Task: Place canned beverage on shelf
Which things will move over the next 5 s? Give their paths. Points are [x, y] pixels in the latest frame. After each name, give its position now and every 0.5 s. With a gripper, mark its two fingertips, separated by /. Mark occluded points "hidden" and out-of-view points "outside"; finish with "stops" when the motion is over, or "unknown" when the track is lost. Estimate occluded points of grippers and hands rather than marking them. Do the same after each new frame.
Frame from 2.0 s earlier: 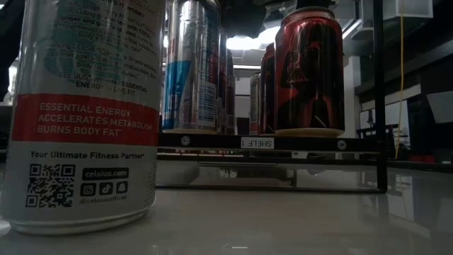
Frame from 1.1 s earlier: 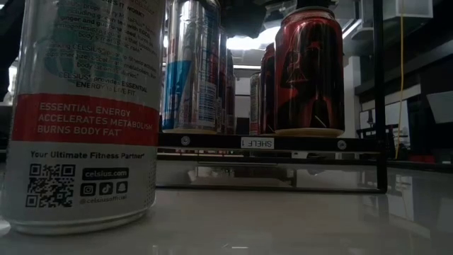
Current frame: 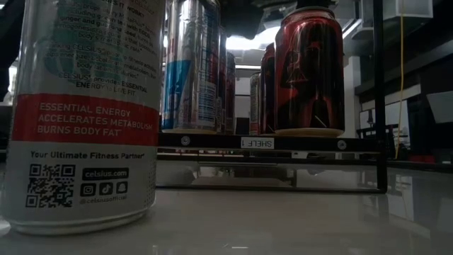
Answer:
black gripper: [202, 67]/[226, 67] [192, 64]/[220, 64] [188, 60]/[216, 60] [195, 64]/[221, 64] [197, 64]/[225, 64] [195, 60]/[221, 60] [197, 60]/[224, 60] [195, 60]/[222, 60] [176, 57]/[210, 57] outside outside

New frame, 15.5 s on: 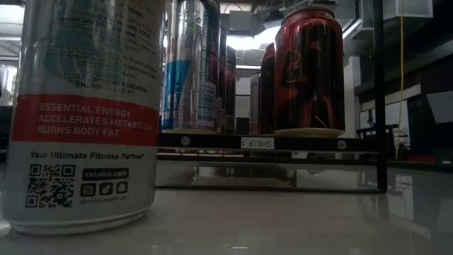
white Celsius can with red band: [85, 106] [85, 106] [85, 106] [85, 106] [85, 106] [85, 106] [85, 106] [85, 106] [80, 107] [76, 108] [74, 109]

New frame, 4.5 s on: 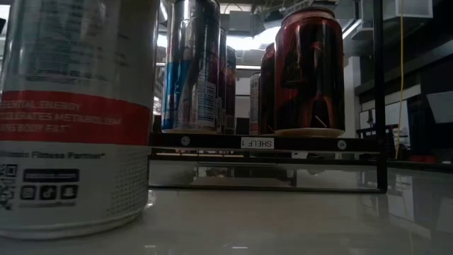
white Celsius can with red band: [76, 108] [74, 109] [74, 109] [74, 109] [76, 109] [79, 109] [109, 111] [182, 115] [212, 117] stops
black gripper: outside outside outside outside outside outside [22, 90]/[122, 92] [62, 107]/[168, 106] [83, 109]/[191, 107] [86, 108]/[195, 106] [86, 108]/[195, 106]

